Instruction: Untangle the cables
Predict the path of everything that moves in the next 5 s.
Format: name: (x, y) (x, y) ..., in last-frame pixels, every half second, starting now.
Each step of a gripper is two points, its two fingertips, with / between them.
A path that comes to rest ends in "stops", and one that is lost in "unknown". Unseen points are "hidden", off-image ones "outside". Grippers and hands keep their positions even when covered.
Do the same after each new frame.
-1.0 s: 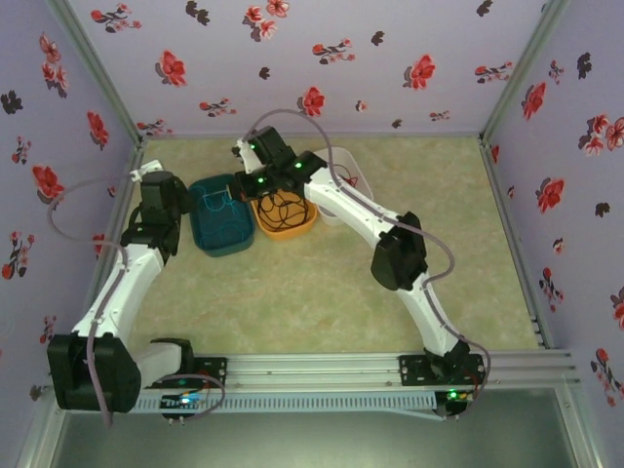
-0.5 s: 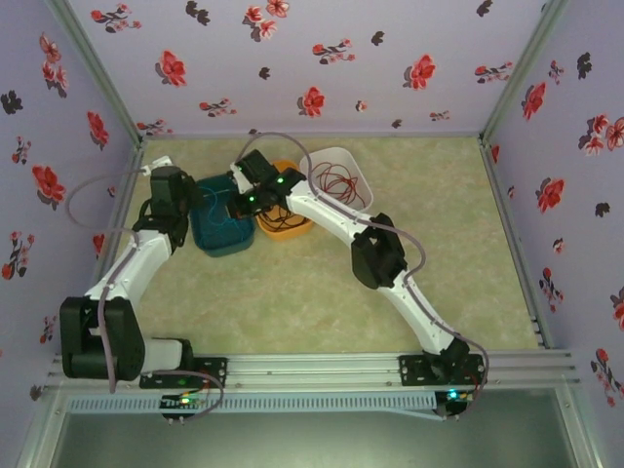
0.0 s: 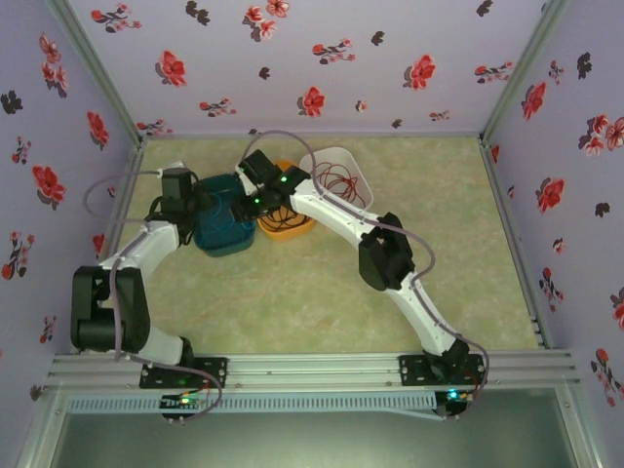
thin blue cable: (220, 213) (220, 214) (207, 187) (197, 160) (182, 158) (206, 177) (204, 193) (214, 201) (224, 213) (223, 215) (222, 219)
robot's left gripper: (195, 192)/(195, 192) (192, 186)/(193, 186) (159, 140)/(159, 139) (135, 92)/(135, 92) (124, 70)/(124, 70) (132, 81)/(133, 81) (149, 101)/(149, 101) (167, 132)/(167, 132) (200, 178)/(201, 178) (186, 188)/(187, 188) (209, 206)/(210, 206)
robot's right gripper: (237, 216)/(249, 212) (242, 208)/(254, 204) (261, 201)/(275, 195) (272, 207)/(286, 201) (278, 209)/(303, 199) (318, 199)/(356, 190) (351, 189)/(393, 186) (362, 187)/(406, 186) (379, 187)/(424, 190) (382, 190)/(426, 194) (382, 192)/(426, 196)

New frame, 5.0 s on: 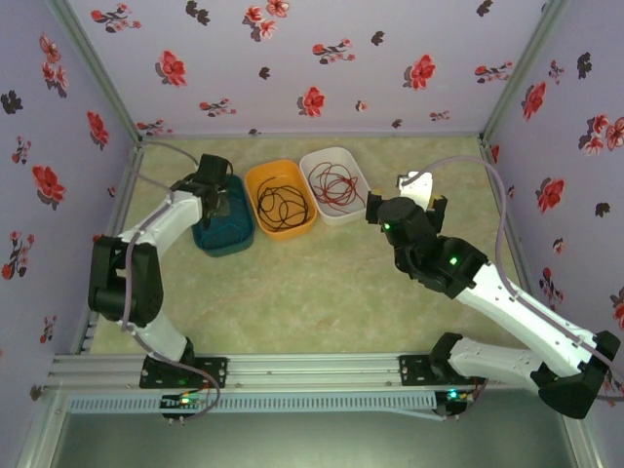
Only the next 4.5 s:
robot's left gripper: (209, 206)/(210, 206) (220, 207)/(222, 207) (211, 203)/(230, 202) (181, 192)/(218, 185) (161, 235)/(197, 224) (164, 233)/(199, 226) (168, 232)/(202, 228) (182, 210)/(214, 213) stops
robot's right gripper: (382, 192)/(426, 196) (384, 191)/(428, 195) (381, 193)/(425, 196) (387, 193)/(431, 197) (420, 216)/(461, 225) (438, 230)/(475, 241) (437, 226)/(472, 237) (427, 222)/(463, 230) (425, 217)/(459, 225) (419, 212)/(452, 218)

